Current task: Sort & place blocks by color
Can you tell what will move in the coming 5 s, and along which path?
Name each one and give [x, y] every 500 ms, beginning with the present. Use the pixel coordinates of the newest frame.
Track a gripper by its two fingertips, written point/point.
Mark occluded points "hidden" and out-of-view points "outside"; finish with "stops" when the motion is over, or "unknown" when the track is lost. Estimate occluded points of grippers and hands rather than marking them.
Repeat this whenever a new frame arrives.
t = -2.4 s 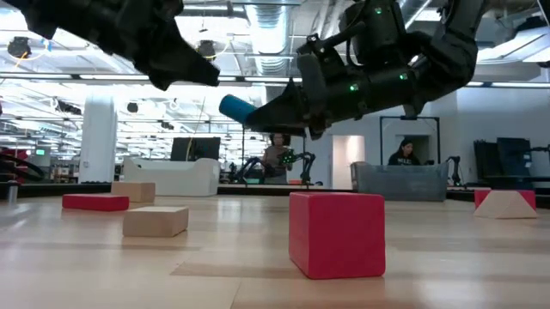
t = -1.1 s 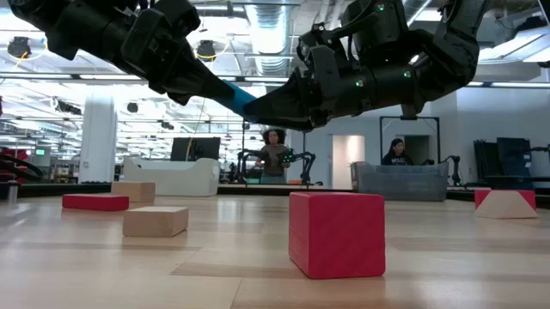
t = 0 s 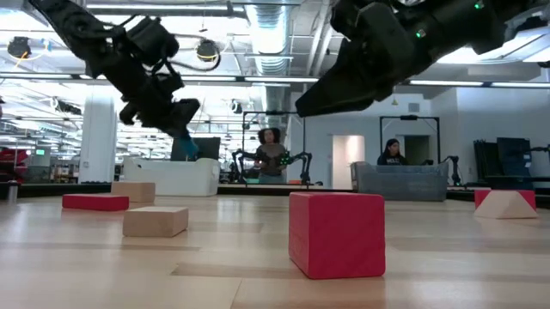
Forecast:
blue cylinder block: [187, 145] [175, 157] [164, 169] stops
red rectangular block: [504, 201] [504, 201] [504, 201] [504, 201] [504, 201] [504, 201] [504, 201] [504, 201] [503, 201] [475, 183] [358, 91]
robot's left gripper: [179, 137]/[186, 138] [165, 151]/[174, 150] [159, 154]/[171, 153] [190, 128]/[199, 129] [217, 97]/[224, 95] [217, 55]/[221, 48] [230, 72]/[234, 68] [242, 85]/[246, 82] [241, 84]/[246, 82] [240, 86]/[246, 83] [265, 89]/[264, 82]
robot's right gripper: [296, 108]/[299, 115] [293, 103]/[295, 108] [278, 92]/[280, 98] [261, 129]/[266, 133] [304, 129]/[307, 131] [332, 145]/[334, 146] [397, 149]/[396, 150] [515, 164]/[506, 163] [531, 201]/[519, 196] [498, 205]/[495, 204] [343, 87]/[342, 89]

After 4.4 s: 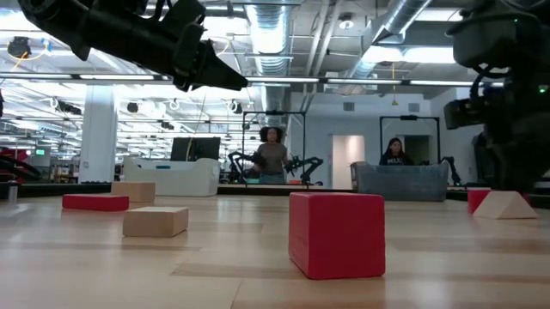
red rectangular block: [498, 202] [382, 109] [318, 88] [300, 84] [295, 81] [295, 82] [296, 83] [275, 96] [222, 94] [156, 79] [100, 65]
robot's left gripper: [241, 86]/[246, 83] [255, 91]/[257, 86] [285, 92]/[284, 87] [292, 89]/[286, 82] [292, 85]/[293, 79] [302, 69]/[303, 65] [302, 71]/[303, 69] [288, 90]/[291, 90] [228, 62]/[229, 61] [151, 55]/[145, 49] [119, 74]/[113, 64]
robot's right gripper: [506, 207]/[502, 205] [360, 113]/[360, 114] [311, 102]/[311, 103] [297, 94]/[297, 95] [294, 94]/[294, 95] [295, 95]/[295, 96] [295, 96]/[295, 97] [300, 112]/[304, 114] [305, 127]/[311, 130] stops

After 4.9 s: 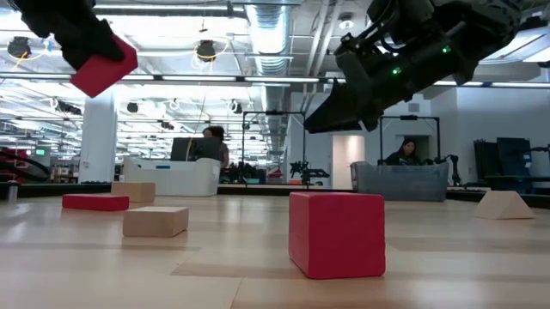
red rectangular block: [104, 66] [84, 61] [54, 57] [20, 56] [7, 51] [0, 43] hidden hidden hidden hidden hidden
robot's left gripper: [129, 67]/[123, 58] [100, 80]/[92, 69] [88, 69]/[78, 56] [68, 64]/[57, 48] [22, 70]/[5, 51] [8, 53]/outside outside outside outside outside outside
robot's right gripper: [303, 126]/[308, 130] [306, 119]/[309, 124] [299, 115]/[304, 119] [298, 114]/[302, 118] [298, 113]/[302, 118] [297, 111]/[301, 115] [297, 111]/[301, 116] [297, 111]/[301, 116] [295, 107]/[300, 112] stops

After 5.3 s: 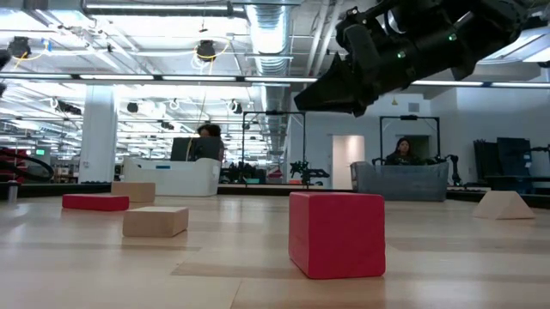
red cube: [337, 235] [337, 235] [337, 235] [337, 235] [337, 235] [337, 235] [337, 235] [338, 236] [344, 239] [344, 239] [318, 223]
robot's left gripper: outside [76, 70]/[62, 66] [208, 74]/[205, 70] [230, 84]/[230, 83] [252, 73]/[255, 70] [257, 28]/[259, 17] [234, 16]/[238, 2] [245, 65]/[251, 57] [238, 77]/[244, 71] [241, 80]/[248, 74] [242, 80]/[250, 75]
robot's right gripper: [294, 101]/[297, 107] [291, 123]/[295, 130] [294, 118]/[296, 129] [305, 117]/[309, 130] [338, 112]/[337, 129] [363, 89]/[358, 111] [365, 89]/[359, 109] [313, 145]/[304, 156] [345, 140]/[304, 164] [387, 121]/[307, 148] [375, 206]/[290, 215]

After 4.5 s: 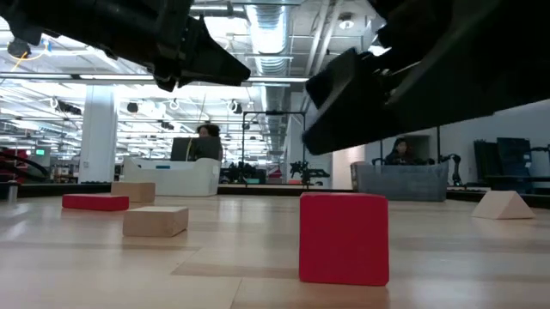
red cube: [344, 239] [318, 223] [293, 208] [279, 199] [284, 199] [289, 200] [311, 204] [319, 206] [319, 207] [319, 206] [311, 198]
robot's left gripper: [241, 80]/[248, 74] [242, 80]/[250, 75] [227, 65]/[235, 62] [210, 85]/[218, 84] [210, 82]/[219, 80] [211, 83]/[219, 81] [223, 52]/[226, 49] [246, 68]/[248, 69] [257, 91]/[264, 80] [255, 104]/[259, 100] [234, 106]/[246, 113]
robot's right gripper: [387, 121]/[307, 148] [375, 206]/[290, 215] [282, 198]/[268, 196] [267, 197]/[263, 195] [296, 211]/[289, 205] [271, 190]/[270, 189] [304, 119]/[302, 122] [327, 105]/[322, 112] [340, 202]/[313, 208] [305, 211]/[294, 215] [296, 201]/[292, 206]

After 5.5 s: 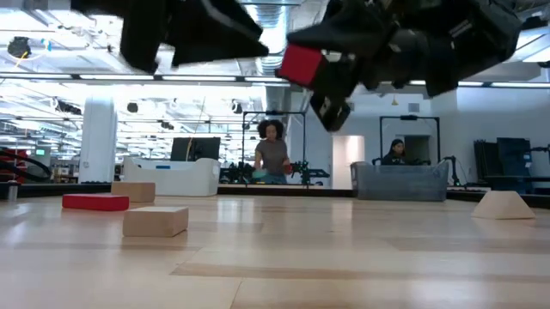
red cube: [302, 65] [298, 27] hidden hidden hidden hidden hidden hidden hidden hidden hidden
robot's left gripper: [260, 30]/[266, 50] [285, 3]/[291, 18] [306, 28]/[309, 35] [271, 23]/[276, 26] outside outside outside outside [86, 87]/[79, 89] [90, 89]/[81, 99] [116, 53]/[117, 55]
robot's right gripper: [289, 39]/[280, 67] outside/[273, 23] outside/[274, 30] [288, 31]/[269, 63] [267, 92]/[267, 112] [269, 94]/[268, 115] [270, 91]/[269, 113] [266, 67]/[262, 90] [164, 131]/[179, 141] [142, 169]/[162, 176] [133, 187]/[153, 190]

